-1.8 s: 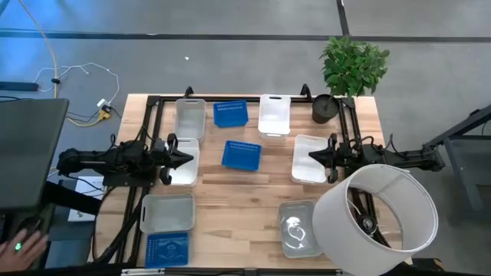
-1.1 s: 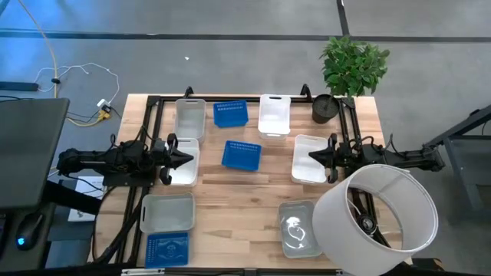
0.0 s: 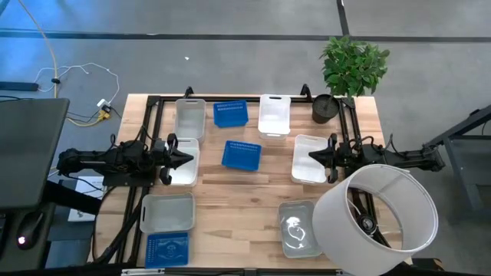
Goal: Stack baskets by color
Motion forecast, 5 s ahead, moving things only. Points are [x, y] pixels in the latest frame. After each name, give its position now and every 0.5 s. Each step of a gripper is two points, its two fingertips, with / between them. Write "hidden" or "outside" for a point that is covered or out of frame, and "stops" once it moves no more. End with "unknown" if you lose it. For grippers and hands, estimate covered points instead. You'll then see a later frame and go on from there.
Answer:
robot's left gripper: [193, 158]/[193, 158] [193, 159]/[193, 159] [193, 159]/[193, 159] [193, 159]/[193, 159] [193, 159]/[193, 159] [193, 159]/[193, 159] [193, 159]/[193, 159] [193, 159]/[193, 159] [190, 155]/[190, 155] [178, 130]/[178, 131] [197, 124]/[197, 134]
robot's right gripper: [308, 155]/[308, 155] [308, 155]/[308, 155] [308, 155]/[308, 155] [308, 155]/[308, 155] [308, 155]/[308, 155] [328, 132]/[328, 132] [324, 117]/[324, 113] [307, 135]/[311, 124] [307, 144]/[308, 133] stops

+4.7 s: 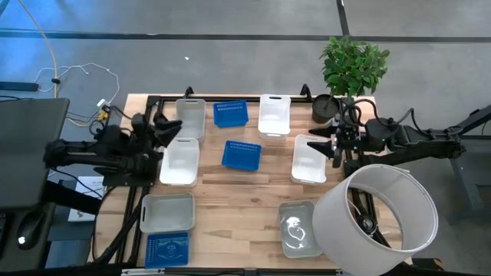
white plastic basket: [310, 159] [310, 159] [310, 159] [310, 159] [310, 159] [310, 159] [310, 159] [309, 159] [307, 159] [289, 153] [271, 139]
robot's left gripper: [184, 122]/[183, 127] [201, 122]/[201, 135] stops
robot's right gripper: [307, 143]/[308, 132] [307, 142]/[308, 132] [307, 143]/[307, 132] [293, 156]/[295, 148] [303, 181]/[306, 170] [304, 182]/[306, 170] [302, 184]/[304, 174] [300, 179]/[300, 179] [300, 179]/[300, 179] [281, 173]/[281, 173] [273, 153]/[273, 153]

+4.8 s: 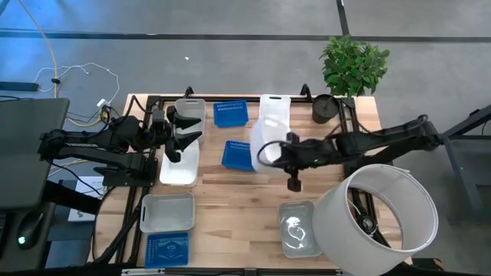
white plastic basket: [270, 146] [272, 131] [270, 130] [274, 114] [277, 103] [276, 107] [276, 114] [277, 117] stops
robot's left gripper: [201, 120]/[202, 132] [203, 124]/[204, 138] [208, 127]/[208, 141] stops
robot's right gripper: [271, 164]/[271, 164] [272, 147]/[272, 147] [272, 146]/[272, 146] [270, 130]/[270, 130] [263, 125]/[263, 125] [269, 131]/[269, 131] [268, 136]/[268, 136] [269, 138]/[269, 138] [268, 140]/[268, 137] [270, 143]/[272, 133] [275, 151]/[277, 143]

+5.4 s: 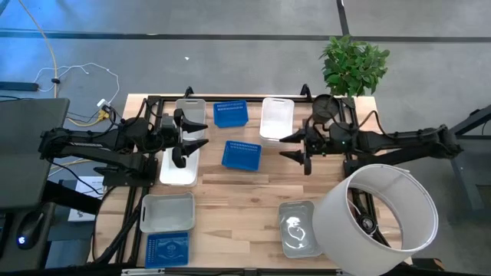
white plastic basket: [180, 162] [180, 162] [180, 162] [180, 162] [180, 162] [180, 162] [180, 164] [186, 159] [207, 141] [225, 128] [230, 125]
robot's left gripper: [208, 127]/[208, 140] [208, 127]/[208, 140] [208, 142]/[207, 155] [179, 177]/[178, 186] [172, 180]/[171, 189] [172, 181]/[171, 188] [171, 183]/[171, 185] [174, 183]/[174, 183] [196, 157]/[196, 157] [220, 157]/[220, 157] [224, 154]/[224, 154]

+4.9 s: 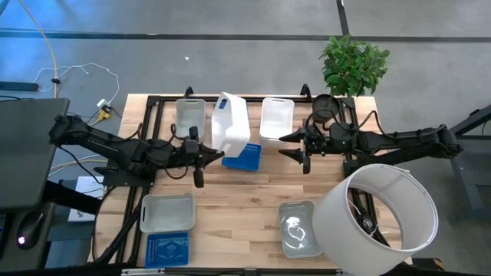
white plastic basket: [277, 120] [277, 120] [277, 120] [277, 120] [277, 120] [277, 120] [275, 121] [271, 123] [267, 124] stops
white plastic basket: [230, 126] [232, 124] [242, 121] [266, 113] [275, 110] [275, 109] [272, 115] [270, 117] [267, 119] stops
white plastic basket: [276, 123] [276, 123] [276, 123] [276, 123] [276, 123] [276, 123] [275, 123] [271, 125] [266, 126] stops
robot's left gripper: [224, 154]/[224, 154] [224, 154]/[224, 154] [235, 149]/[235, 149] [259, 138]/[259, 138] [270, 134]/[270, 134] [266, 129]/[266, 129] [262, 135]/[262, 135] [258, 135]/[258, 135] [252, 137]/[252, 137] [253, 138]/[252, 138] [256, 133]/[255, 140]
robot's right gripper: [279, 150]/[279, 140] [279, 150]/[279, 140] [280, 143]/[280, 133] stops

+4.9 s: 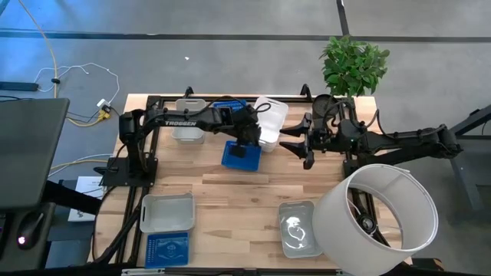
robot's left gripper: [255, 134]/[254, 139] [258, 123]/[256, 134] [249, 114]/[249, 123] [227, 128]/[227, 137] [208, 129]/[209, 139] [208, 129]/[209, 139] [208, 129]/[209, 139] [208, 130]/[210, 140] [222, 141]/[224, 149] [229, 160]/[231, 167] [229, 172]/[228, 180]

